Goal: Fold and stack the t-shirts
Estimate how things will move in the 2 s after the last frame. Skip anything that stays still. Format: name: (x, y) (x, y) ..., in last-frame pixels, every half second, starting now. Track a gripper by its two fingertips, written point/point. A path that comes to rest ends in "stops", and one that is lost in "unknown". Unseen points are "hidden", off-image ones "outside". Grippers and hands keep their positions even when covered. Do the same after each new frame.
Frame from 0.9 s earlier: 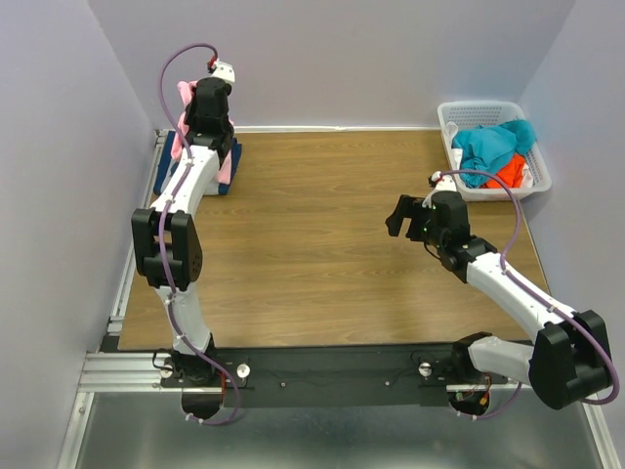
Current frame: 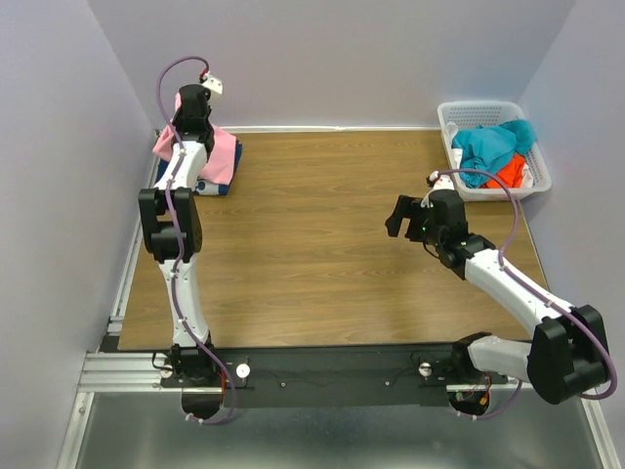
robot's left gripper: (177, 115)/(177, 115) (155, 120)/(185, 130) (154, 92)/(189, 94) (241, 132)/(276, 125) (239, 223)/(267, 211)
robot's right gripper: (388, 222)/(418, 225) (390, 222)/(420, 226) (392, 218)/(422, 223) (400, 219)/(430, 226) (410, 230)/(437, 240)

